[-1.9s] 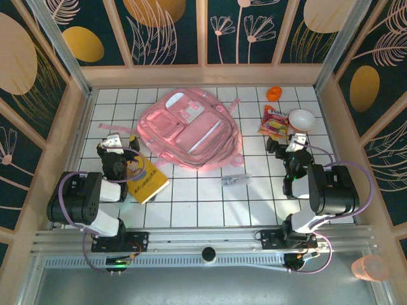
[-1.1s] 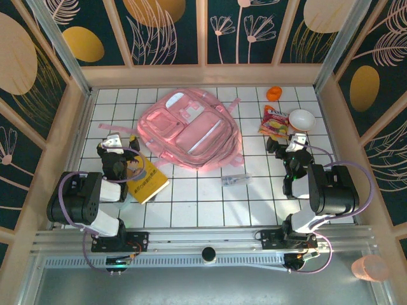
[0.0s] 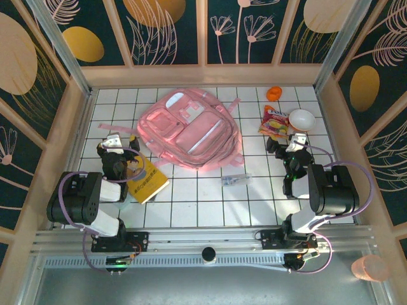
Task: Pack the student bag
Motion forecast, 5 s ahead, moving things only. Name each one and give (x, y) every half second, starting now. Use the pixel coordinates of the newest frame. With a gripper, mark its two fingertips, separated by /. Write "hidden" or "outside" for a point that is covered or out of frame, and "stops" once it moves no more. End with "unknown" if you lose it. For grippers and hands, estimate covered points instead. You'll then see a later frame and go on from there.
pink backpack: (190, 130) (190, 130) (190, 130) (190, 130) (190, 131) (194, 134) stops
robot's left gripper: (107, 140)/(130, 136) (104, 112)/(122, 108) (140, 127)/(151, 123) (152, 141)/(158, 138) (158, 143)/(162, 141) (158, 135)/(163, 133) (158, 132)/(165, 130) (174, 119)/(182, 126) (197, 150)/(199, 161) (203, 142)/(207, 155) (203, 145)/(206, 156)
robot's right gripper: (274, 135)/(295, 137) (286, 93)/(310, 97) (253, 109)/(270, 117) (224, 145)/(236, 153) (221, 159)/(222, 159) (203, 172)/(204, 172) (197, 172)/(203, 176) (222, 137)/(230, 140) (223, 140)/(232, 138) (226, 144)/(235, 141) (227, 144)/(236, 140)

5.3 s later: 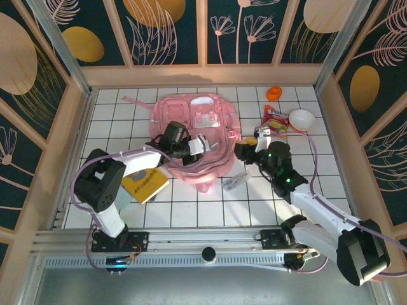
pink backpack: (195, 137) (195, 136) (194, 136) (194, 137) (193, 134) (191, 130) (190, 126) (193, 121) (194, 121) (197, 123) (201, 126)
robot's left gripper: (204, 152)/(204, 152) (193, 132)/(193, 132) (192, 128)/(192, 128) (192, 128)/(192, 128) (188, 123)/(189, 123) (190, 118)/(190, 118) (195, 113)/(195, 113) (205, 105)/(205, 105) (207, 104)/(207, 104) (208, 108)/(209, 108) (210, 109)/(210, 109)
robot's right gripper: (235, 142)/(245, 140) (247, 138)/(257, 132) (239, 143)/(245, 135) (238, 139)/(240, 137) (238, 137)/(238, 137) (228, 140)/(228, 140) (224, 140)/(224, 140) (216, 142)/(216, 142) (204, 148)/(204, 148) (211, 138)/(221, 143) (218, 128)/(227, 138)

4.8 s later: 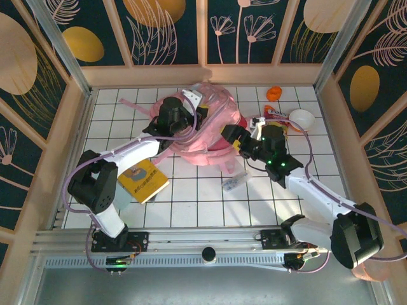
robot's left gripper: (206, 106)/(207, 106) (213, 113)/(214, 113) (205, 102)/(211, 106) (174, 127)/(183, 129) (179, 140)/(187, 139) (176, 138)/(182, 137) (170, 146)/(179, 145) (178, 144)/(186, 142) (182, 140)/(185, 138) (183, 142)/(186, 141) (179, 139)/(179, 139)
robot's right gripper: (221, 130)/(231, 141) (214, 129)/(222, 137) (215, 130)/(215, 130) (207, 114)/(207, 114) (202, 114)/(202, 115) (199, 118)/(199, 118) (202, 117)/(202, 117) (200, 117)/(201, 117) (200, 117)/(201, 117) (200, 117)/(200, 118) (202, 114)/(203, 114)

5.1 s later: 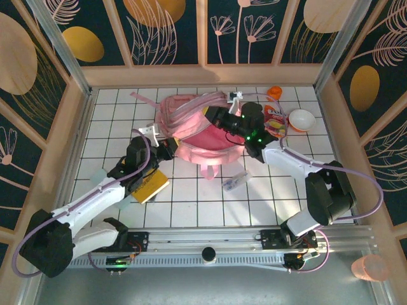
pink backpack: (202, 128) (204, 127) (206, 127) (208, 126) (210, 126) (211, 126) (214, 132) (209, 133) (213, 132) (216, 135) (217, 135)
yellow book: (140, 177) (140, 177) (140, 177) (140, 177) (140, 177) (140, 177) (140, 177) (140, 177) (144, 163) stops
robot's left gripper: (175, 139)/(175, 139) (155, 130)/(155, 130) (150, 123)/(150, 123) (142, 123)/(153, 117) (140, 140)/(150, 131) (141, 158)/(149, 144) (134, 178)/(141, 161) (132, 191)/(140, 175) (141, 179)/(149, 164) (147, 165)/(155, 152) (179, 131)/(188, 128)
robot's right gripper: (203, 111)/(203, 111) (207, 97)/(207, 97) (210, 92)/(210, 92) (212, 86)/(212, 87) (207, 98)/(212, 102) (219, 131)/(228, 138) (215, 138)/(227, 142) (196, 148)/(208, 151) (216, 158)/(228, 162) (221, 152)/(231, 158) (220, 151)/(228, 156)

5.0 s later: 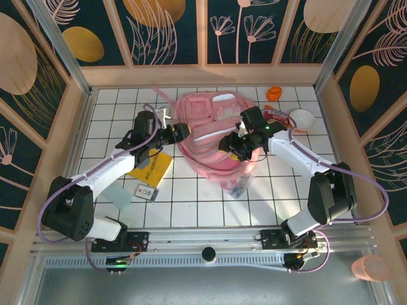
robot's left gripper: (179, 131)/(188, 128) (203, 129)/(210, 145) (211, 142)/(212, 145) (209, 135)/(209, 136) (206, 149)/(209, 159) (180, 121)/(193, 126) (135, 153)/(145, 142) (130, 172)/(137, 160) (130, 171)/(137, 160) (129, 159)/(138, 148) (131, 170)/(139, 161)
robot's right gripper: (220, 151)/(228, 156) (219, 149)/(227, 153) (216, 145)/(223, 149) (226, 155)/(235, 161) (225, 139)/(232, 145) (211, 125)/(219, 128) (166, 141)/(174, 140) (158, 154)/(166, 152) (165, 158)/(167, 157) (167, 158)/(175, 156) (166, 158)/(172, 157)

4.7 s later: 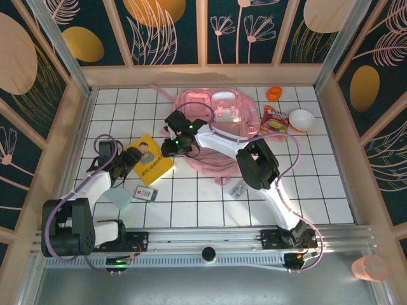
yellow book: (148, 159) (148, 159) (149, 156) (149, 148) (148, 147) (182, 129) (202, 119) (209, 118) (209, 127) (207, 140) (206, 154)
robot's left gripper: (129, 165)/(138, 154) (133, 171)/(140, 163) (136, 166)/(142, 158) (144, 156)/(149, 150) (141, 156)/(142, 155) (162, 128)/(164, 128) (190, 131)/(190, 132) (193, 129)/(193, 131) (190, 123)/(193, 131) (180, 119)/(188, 140) (189, 133)/(193, 152)
robot's right gripper: (166, 155)/(173, 154) (166, 159)/(170, 158) (169, 157)/(170, 157) (169, 156)/(169, 156) (168, 157)/(173, 157) (193, 123)/(200, 122) (223, 129)/(236, 125) (212, 137)/(217, 132) (220, 139)/(221, 138) (232, 146)/(234, 144) (227, 160)/(227, 157)

